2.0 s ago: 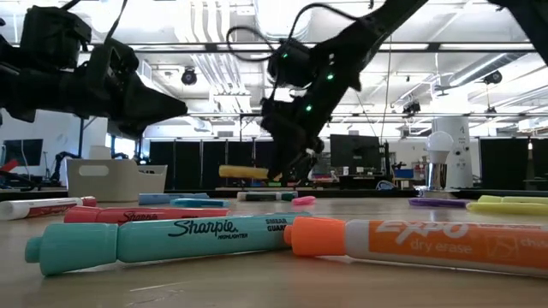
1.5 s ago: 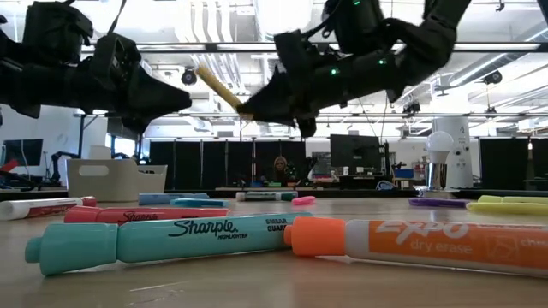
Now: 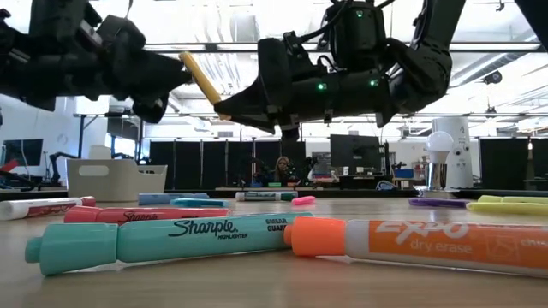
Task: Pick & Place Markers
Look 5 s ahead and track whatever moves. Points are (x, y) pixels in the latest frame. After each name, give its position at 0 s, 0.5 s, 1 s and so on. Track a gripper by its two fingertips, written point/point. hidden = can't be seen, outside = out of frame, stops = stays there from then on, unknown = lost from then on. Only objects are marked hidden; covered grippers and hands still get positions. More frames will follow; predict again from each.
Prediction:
light orange highlighter: (205, 86) (207, 80) (208, 74) (206, 62) (203, 48) (205, 46) (207, 52) (207, 50) (208, 47) hidden hidden
robot's left gripper: (188, 76)/(182, 68) (195, 75)/(191, 66) (195, 71)/(192, 62) (197, 65)/(193, 56) (198, 52)/(193, 42) (201, 61)/(192, 42) (207, 42)/(196, 18) (208, 20)/(205, 13) (185, 30)/(182, 23) outside outside
robot's right gripper: (215, 109)/(218, 112) (213, 102)/(216, 106) (212, 95)/(215, 99) (210, 87)/(213, 91) (210, 79)/(213, 83) (210, 80)/(213, 84) (212, 82)/(214, 86) (208, 75)/(214, 85) (210, 110)/(219, 118) (213, 116)/(219, 121) (213, 117)/(219, 121)

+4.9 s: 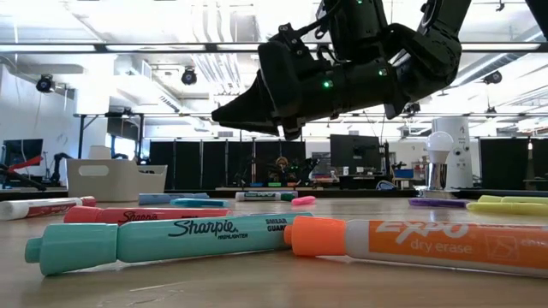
purple highlighter: (441, 203) (441, 203) (441, 203) (441, 203) (441, 203) (422, 203) (399, 203) (394, 203) (393, 203) (384, 195) (338, 152)
robot's left gripper: outside outside (109, 31)/(108, 30) (182, 75)/(182, 75) (175, 78)/(175, 78) (175, 84)/(174, 84) (202, 64)/(193, 53) (215, 49)/(208, 38) (216, 58)/(209, 48) (218, 72)/(213, 63) (219, 70)/(215, 61)
robot's right gripper: (213, 116)/(219, 121) (217, 123)/(223, 126) (273, 101)/(278, 105) (374, 138)/(383, 139) (436, 185)/(445, 181) (441, 211)/(450, 210) (414, 189)/(414, 189) (344, 149)/(344, 150) (376, 185)/(380, 185) (378, 215)/(380, 215) (304, 120)/(305, 122)

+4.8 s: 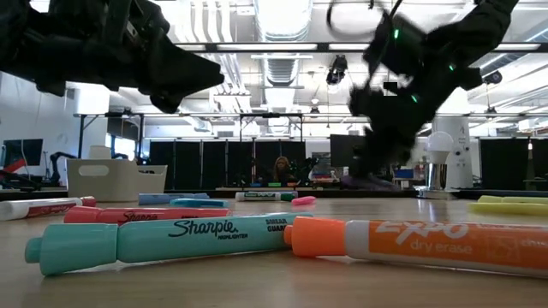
purple highlighter: (370, 183) (291, 106) (211, 28) (194, 45) (171, 77) hidden hidden hidden hidden hidden hidden
robot's left gripper: (220, 79)/(217, 71) (215, 37)/(207, 24) (217, 43)/(211, 31) (216, 44)/(214, 41) (173, 89)/(174, 88) (131, 123)/(133, 124) (116, 156)/(119, 158) (116, 157)/(120, 160) (172, 133)/(173, 133) (178, 103)/(178, 103) (178, 109)/(178, 109)
robot's right gripper: (353, 184)/(354, 185) (262, 35)/(262, 39) (207, 10)/(208, 15) (199, 5)/(202, 13) (236, 32)/(241, 47) (260, 28)/(263, 39) (260, 36)/(261, 43) (259, 43)/(261, 49) (299, 79)/(301, 85) (376, 76)/(378, 96) (388, 133)/(392, 160)

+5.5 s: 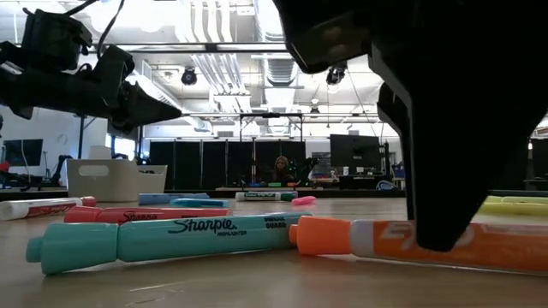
orange Expo marker: (428, 242) (462, 233) hidden hidden hidden hidden hidden hidden hidden hidden hidden
slim yellow highlighter: (512, 209) hidden (512, 209) (512, 209) (512, 209) (512, 209) (512, 209) (512, 209) (512, 209) (490, 196) (452, 175)
thick pale yellow highlighter: (516, 202) hidden (516, 202) (516, 202) (516, 202) (516, 202) (516, 202) (521, 202) (534, 202) stops
robot's left gripper: (178, 113)/(178, 113) (178, 113)/(178, 113) (178, 116)/(178, 116) (177, 117)/(177, 117) (177, 117)/(177, 117) (177, 119)/(177, 119) (177, 120)/(177, 120) stops
robot's right gripper: (442, 246)/(429, 234) (502, 273)/(490, 266) outside outside outside outside outside/(546, 119) (504, 180)/(513, 182) (521, 214)/(530, 211) (520, 220)/(525, 218) (480, 191)/(481, 192)

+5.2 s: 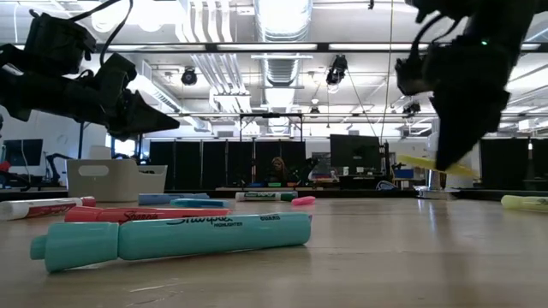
slim yellow highlighter: (438, 166) (386, 145) (334, 124) (282, 103) (281, 102) (281, 102) (254, 93) (228, 85) (205, 78) (196, 80) (187, 82)
robot's left gripper: (176, 124)/(176, 124) (176, 124)/(176, 124) (175, 126)/(175, 126) (178, 120)/(178, 120) (179, 118)/(180, 118) (179, 119)/(179, 118) (180, 119)/(180, 109) (177, 67)/(170, 55) (201, 65)/(195, 54) (213, 58)/(211, 54) (215, 65)/(215, 64)
robot's right gripper: (444, 172)/(445, 173) (384, 142)/(385, 144) (307, 100)/(308, 103) (279, 112)/(280, 114) (279, 109)/(280, 112) (279, 109)/(280, 112) (278, 109)/(280, 112) (238, 96)/(240, 100) (196, 79)/(199, 82) (187, 81)/(191, 85) (190, 96)/(200, 104)

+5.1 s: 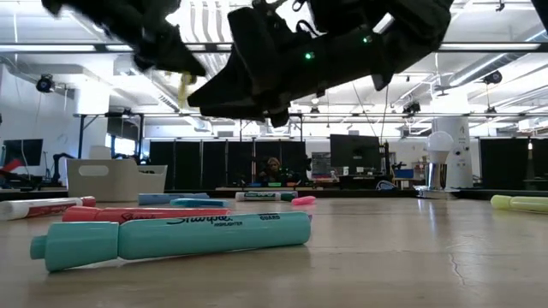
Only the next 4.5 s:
slim yellow highlighter: (185, 82) (143, 130) (130, 156) hidden hidden hidden hidden hidden hidden hidden
robot's left gripper: (205, 73)/(206, 73) (153, 128)/(154, 129) (145, 157)/(146, 158) (145, 158)/(146, 159) (140, 140)/(143, 142) (142, 140)/(142, 140) (147, 127)/(147, 127) (124, 107)/(124, 106) (116, 154)/(102, 153) (99, 195)/(75, 199)
robot's right gripper: (191, 103)/(201, 111) (195, 111)/(203, 117) (195, 111)/(201, 115) (196, 112)/(201, 115) (201, 113)/(201, 113) (207, 113)/(207, 113) (231, 93)/(231, 93) (280, 125)/(280, 125) (288, 132)/(288, 132) (288, 133)/(288, 133)

